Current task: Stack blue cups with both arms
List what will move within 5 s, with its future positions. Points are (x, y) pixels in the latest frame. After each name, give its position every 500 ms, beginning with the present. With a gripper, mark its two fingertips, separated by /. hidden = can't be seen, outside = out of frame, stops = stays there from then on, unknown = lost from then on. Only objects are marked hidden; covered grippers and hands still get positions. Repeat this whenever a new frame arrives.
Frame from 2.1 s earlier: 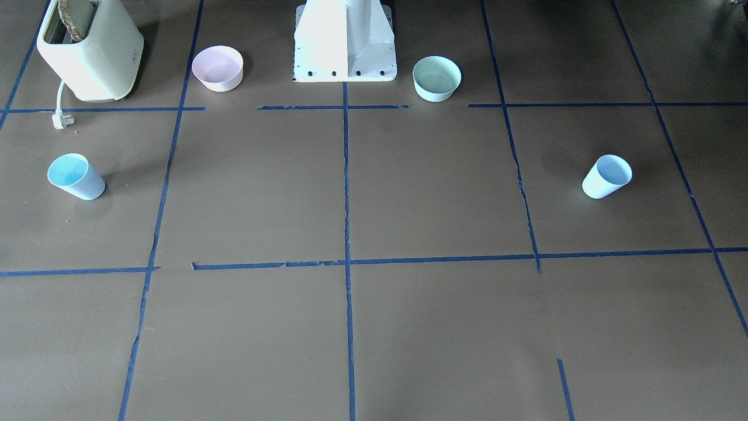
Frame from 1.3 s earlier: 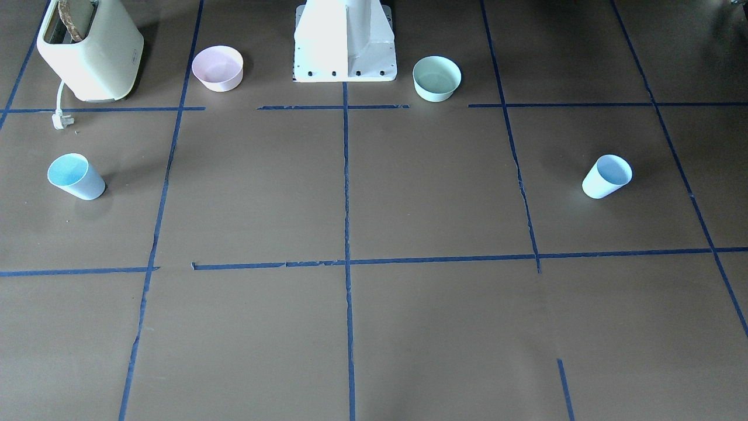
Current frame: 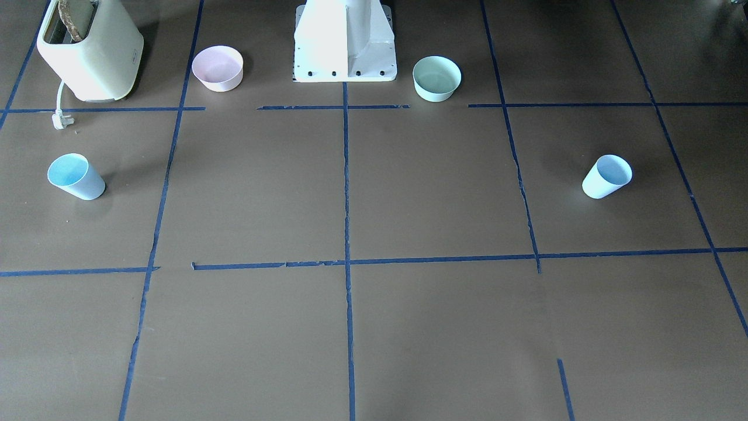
light blue cup: (607, 177) (607, 177) (607, 177) (603, 176) (597, 176) (590, 176) (510, 171) (398, 164) (339, 163) (341, 167) (342, 172)
robot's left gripper: outside (741, 149)/(701, 142) (677, 162)/(640, 160) (658, 170)/(622, 169) (644, 178)/(615, 177) (615, 179)/(614, 179) (505, 157)/(504, 157) (382, 141)/(381, 141) (349, 164)/(348, 164) (353, 170)/(352, 170) (360, 173)/(358, 173)

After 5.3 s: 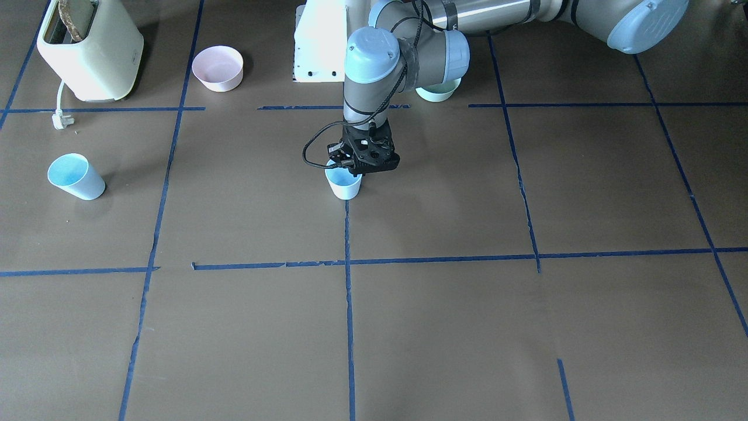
light blue cup: (76, 177) (76, 177) (76, 177) (78, 176) (83, 174) (88, 173) (126, 168) (209, 158) (292, 149) (330, 149) (339, 155)
robot's left gripper: (361, 172)/(358, 173) (391, 153)/(355, 156) (400, 151)/(360, 154) (401, 152)/(360, 154) (404, 152)/(363, 155) (404, 152)/(364, 155) (418, 151)/(377, 152) (460, 150)/(418, 147) (487, 150)/(446, 147) stops
robot's right gripper: outside outside (38, 162)/outside (60, 166)/(20, 172) (72, 170)/(33, 175) (70, 178)/(53, 180) (95, 174)/(93, 174) (207, 161)/(206, 161) (296, 146)/(294, 146) (322, 152)/(320, 152) (325, 155)/(323, 155)

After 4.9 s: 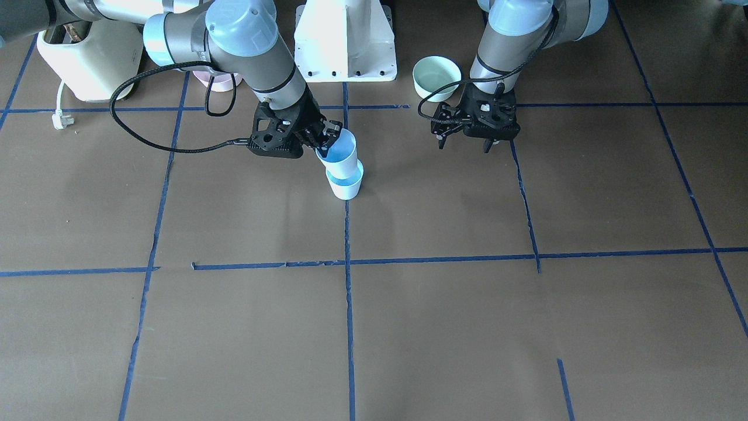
light blue cup: (339, 154) (340, 155) (344, 169) stops
robot's left gripper: (484, 150)/(443, 146) (484, 150)/(443, 146) (484, 150)/(443, 146) (492, 151)/(450, 145) (580, 163)/(536, 153) (724, 171)/(674, 156) outside outside outside stops
robot's right gripper: (325, 155)/(323, 155) (327, 156)/(325, 156) (334, 159)/(321, 157) (334, 160)/(293, 155) (234, 168)/(189, 168) (76, 168)/(27, 177) outside outside stops

